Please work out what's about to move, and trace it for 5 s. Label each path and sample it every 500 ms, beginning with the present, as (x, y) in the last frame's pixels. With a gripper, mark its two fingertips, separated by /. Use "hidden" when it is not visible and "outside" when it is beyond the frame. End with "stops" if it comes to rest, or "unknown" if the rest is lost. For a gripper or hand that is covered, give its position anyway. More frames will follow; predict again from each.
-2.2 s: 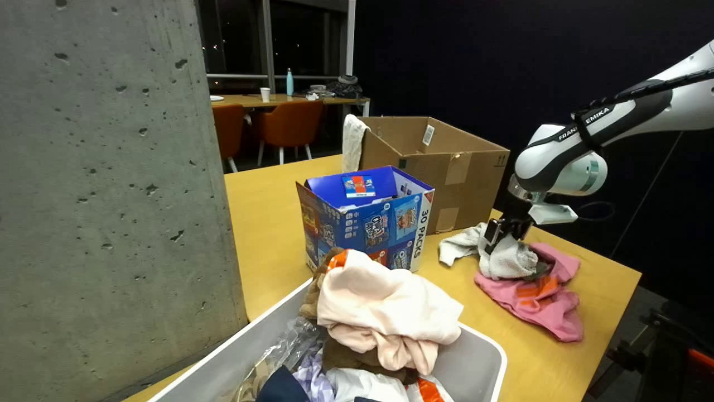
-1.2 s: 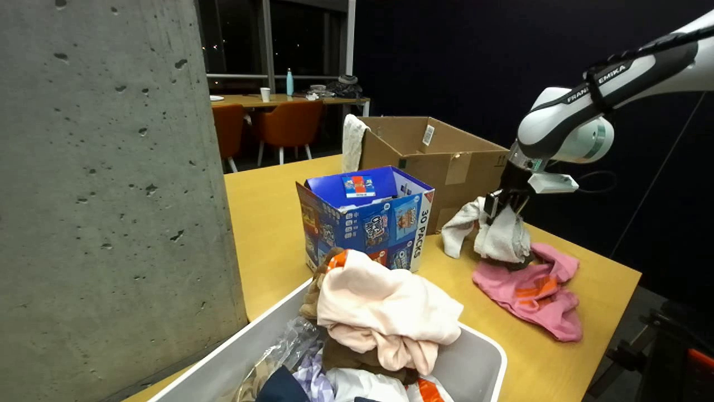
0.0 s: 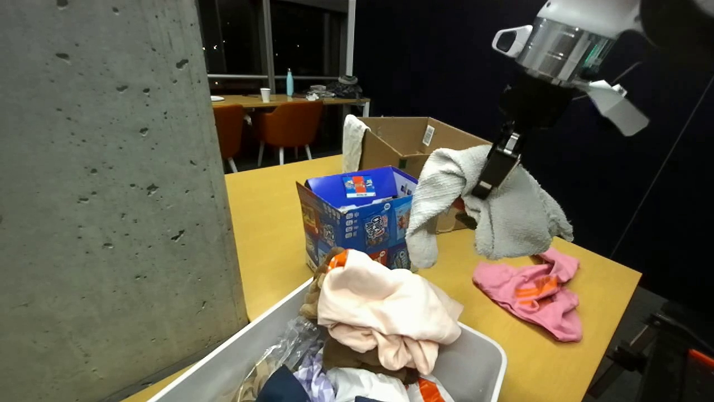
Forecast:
white towel: (489, 205) (451, 231) (438, 270) (431, 313) (424, 356) stops
plush toy with green leaves: (480, 217) (444, 238) (439, 258) (440, 278) (442, 298) stops
gripper: (480, 188)/(477, 196) (443, 201)/(448, 213) (412, 249)/(422, 259) (417, 318)/(433, 327) (398, 297)/(438, 320) (395, 217)/(428, 243) (483, 172)/(504, 189) (553, 203)/(562, 216) (575, 238)/(569, 247) (575, 256)/(553, 260) (582, 274)/(552, 276)

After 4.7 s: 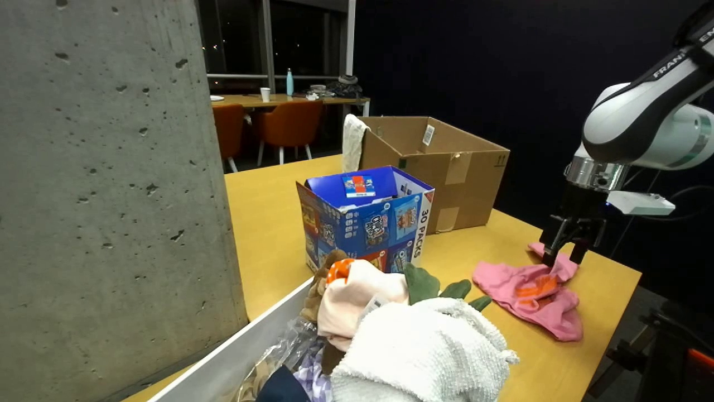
pink shirt with orange print: (535, 291) (535, 292) (535, 294) (527, 293) (515, 288) (505, 271) (502, 247) (491, 233) (480, 201) (459, 161) (417, 160)
gripper: (575, 261)/(549, 265) (584, 276)/(554, 276) (568, 275)/(540, 275) (547, 284)/(537, 285) (520, 268)/(518, 268) (525, 228)/(523, 228) (536, 177)/(534, 177) (501, 195)/(499, 195) (494, 141)/(493, 142) (470, 109)/(469, 110) (424, 114)/(423, 115)

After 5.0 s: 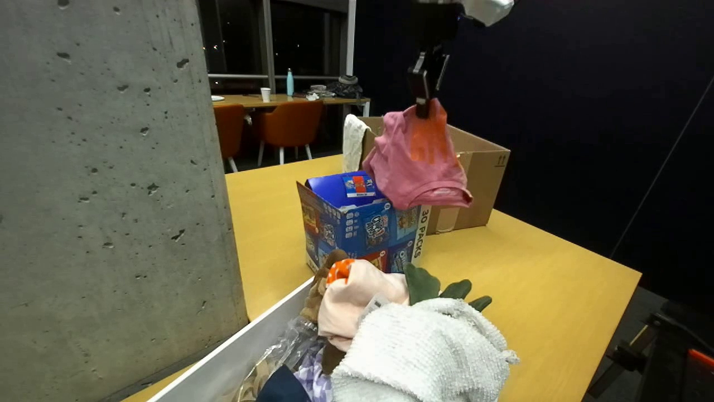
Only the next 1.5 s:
pink shirt with orange print: (417, 160) (408, 192) (408, 197) (415, 198)
gripper: (424, 114)/(423, 115) (401, 160)/(401, 161) (398, 157)/(395, 163) (400, 105)/(386, 121)

